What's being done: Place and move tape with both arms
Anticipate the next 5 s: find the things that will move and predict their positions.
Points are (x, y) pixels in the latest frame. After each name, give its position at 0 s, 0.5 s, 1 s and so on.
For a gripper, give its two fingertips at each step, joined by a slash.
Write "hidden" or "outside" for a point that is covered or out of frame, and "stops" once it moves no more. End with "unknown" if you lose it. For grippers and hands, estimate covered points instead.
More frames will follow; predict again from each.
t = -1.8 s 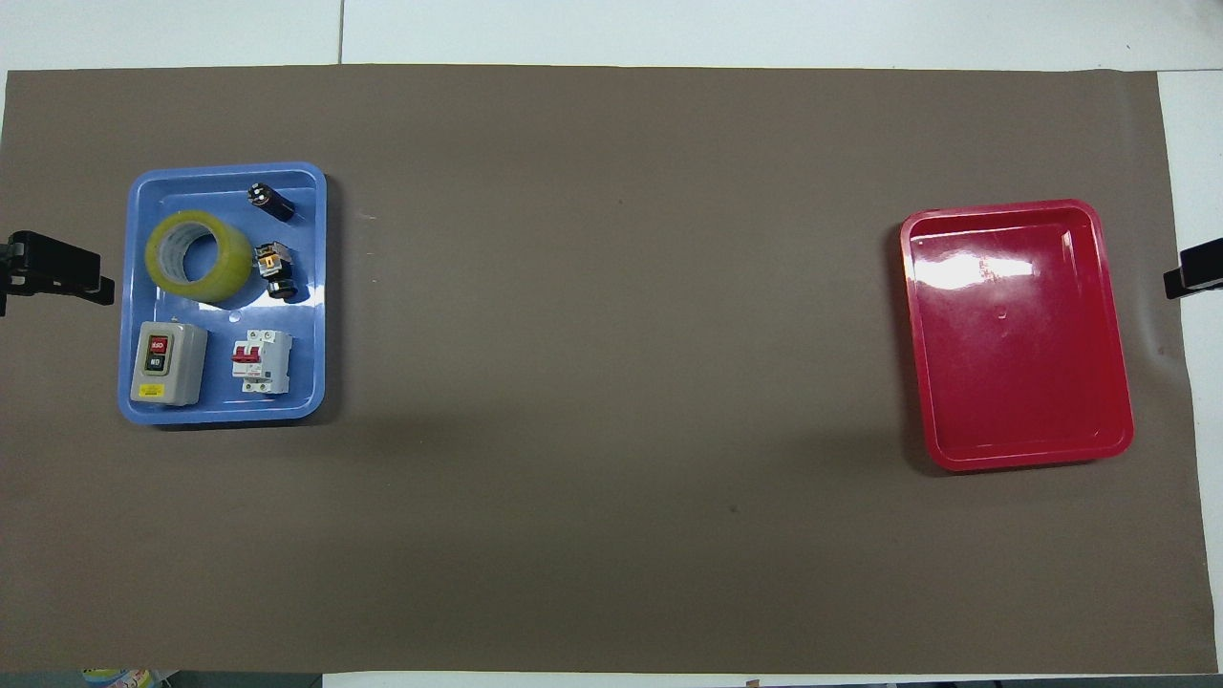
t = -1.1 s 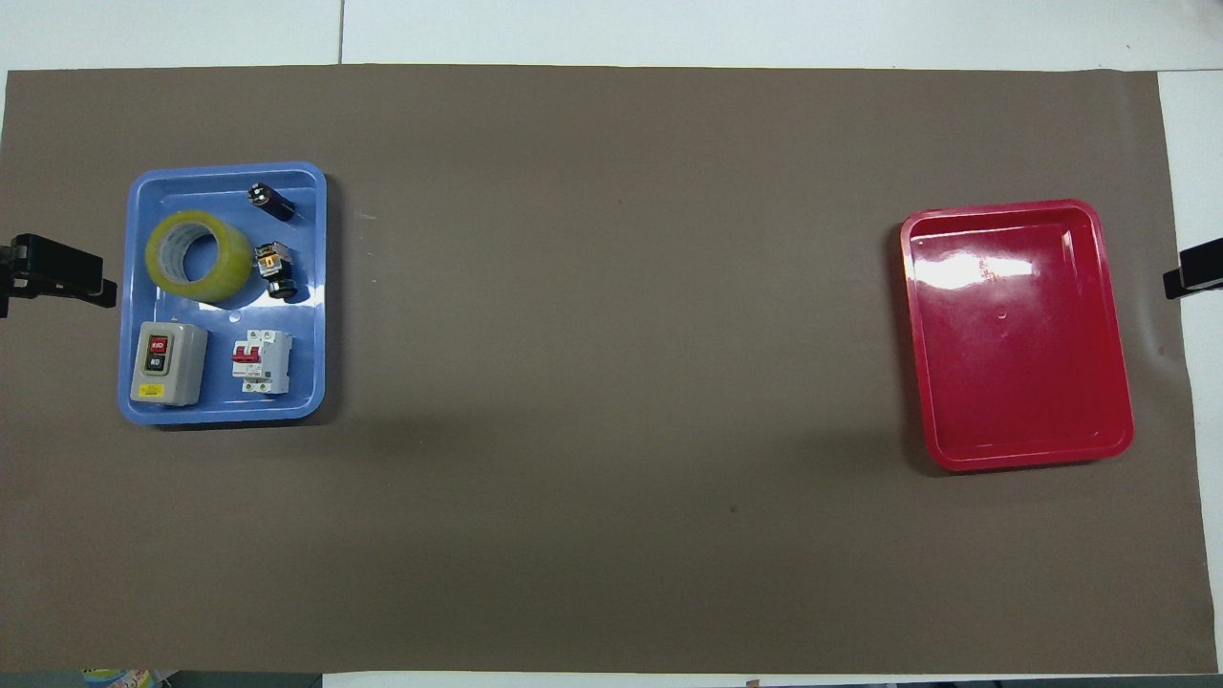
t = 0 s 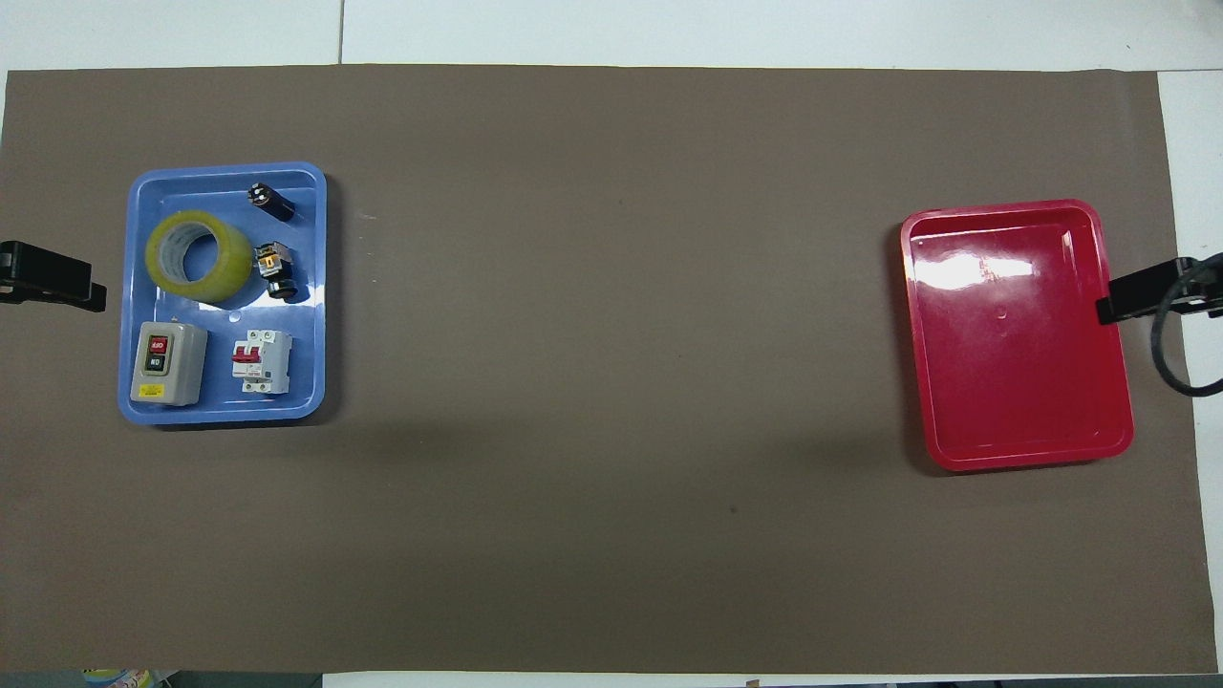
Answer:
yellow tape roll: (199, 256) (199, 256) (199, 256) (199, 256) (199, 256) (199, 256) (175, 240) (260, 228) (438, 251) (583, 300) (655, 333)
robot's left gripper: (84, 296)/outside (124, 253)/(31, 261) (136, 224)/(58, 229) (170, 224)/(99, 227) (191, 249)/(126, 253) (191, 258)/(153, 260) (145, 246)/(129, 247) (211, 225)/(194, 228) (394, 243)/(378, 247) (563, 308)/(547, 311) (633, 330)/(618, 332)
robot's right gripper: (1208, 303)/(1105, 310) (1096, 290)/(1000, 310) (970, 260)/(881, 273) (886, 259)/(804, 268) (882, 287)/(804, 295) (883, 291)/(805, 299) (883, 291)/(805, 299) (883, 291)/(805, 299) (883, 291)/(805, 299) (938, 282)/(860, 286) (947, 281)/(870, 285)

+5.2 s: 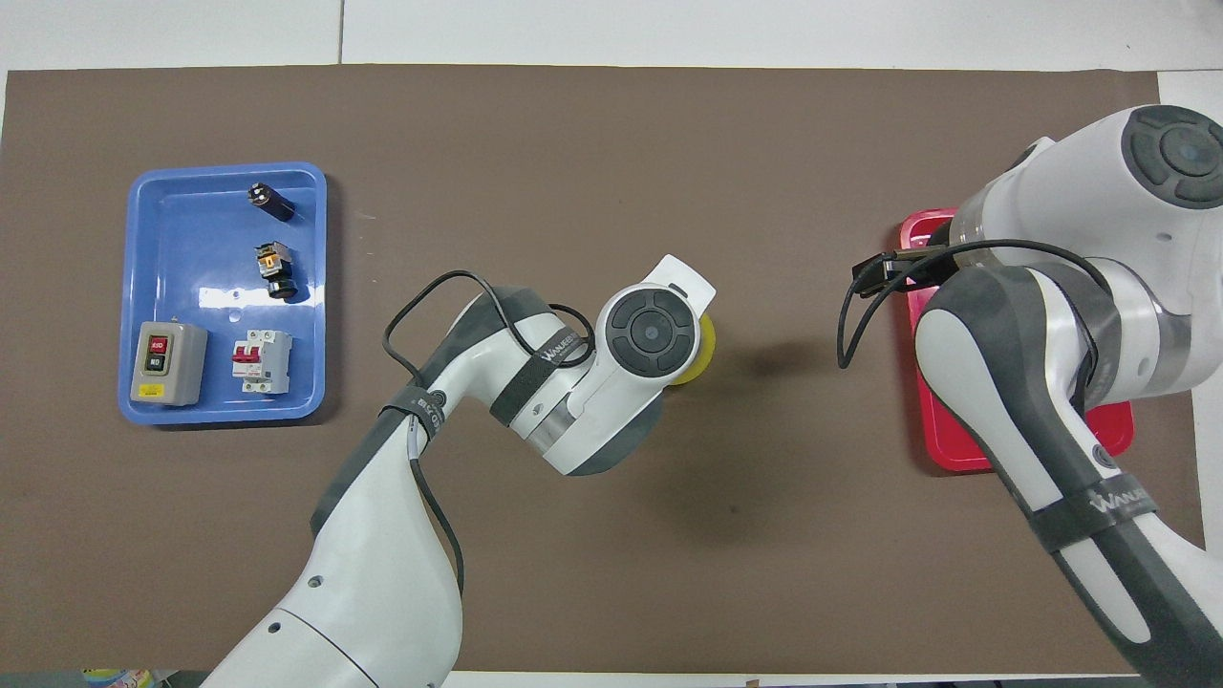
yellow tape roll: (671, 342) (665, 344) (665, 344) (665, 344) (665, 344) (665, 344) (665, 344) (668, 337) (811, 292) (1006, 311) (1017, 331)
robot's left gripper: (638, 338)/(623, 340) (651, 325)/(586, 335) (454, 306)/(372, 320) (278, 300)/(187, 312) (126, 294)/(22, 308) (81, 290)/outside (94, 311)/outside (93, 312)/outside stops
robot's right gripper: (943, 281)/(865, 286) (938, 282)/(860, 287) (821, 296)/(742, 301) (715, 315)/(642, 322) (746, 294)/(676, 297) (739, 316)/(670, 317) (737, 323)/(674, 324) (708, 332)/(693, 333) (839, 280)/(823, 283) (1053, 291)/(1037, 296) (1055, 314)/(1042, 320)

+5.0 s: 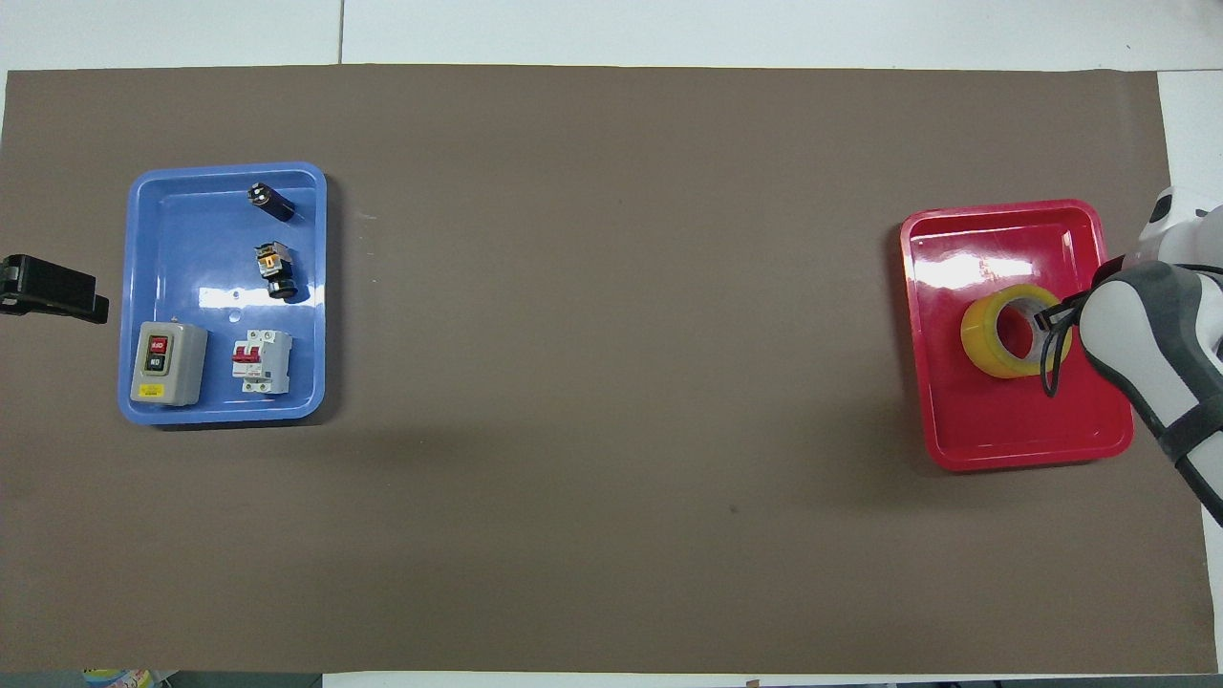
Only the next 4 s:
robot's right gripper: (1055, 313)/(1041, 318) (1072, 309)/(1040, 322) (1147, 272)/(1069, 292) outside/(1142, 287) outside/(1165, 320) stops

